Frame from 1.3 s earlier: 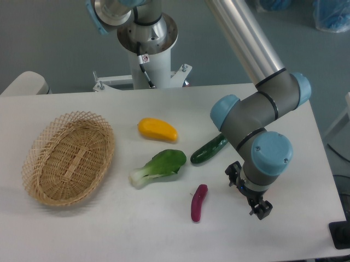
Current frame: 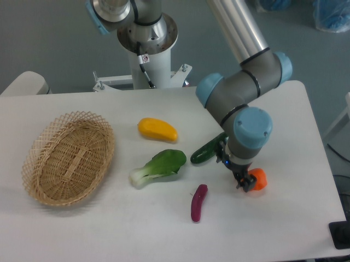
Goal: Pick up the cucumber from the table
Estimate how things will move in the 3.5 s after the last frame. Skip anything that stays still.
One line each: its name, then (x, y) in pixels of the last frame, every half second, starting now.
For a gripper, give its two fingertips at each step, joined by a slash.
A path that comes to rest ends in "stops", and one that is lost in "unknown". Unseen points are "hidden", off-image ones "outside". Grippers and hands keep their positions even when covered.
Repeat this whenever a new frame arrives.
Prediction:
dark green cucumber: (211, 148) (211, 148) (211, 148) (211, 147) (212, 149) (222, 161) (233, 173) (241, 182)
gripper: (238, 185)/(219, 161) (237, 167)/(223, 142) (226, 158)/(212, 135) (216, 157)/(199, 137) (211, 153)/(206, 147) (218, 154)/(216, 152) (231, 161)/(229, 158) (244, 191)/(243, 190)

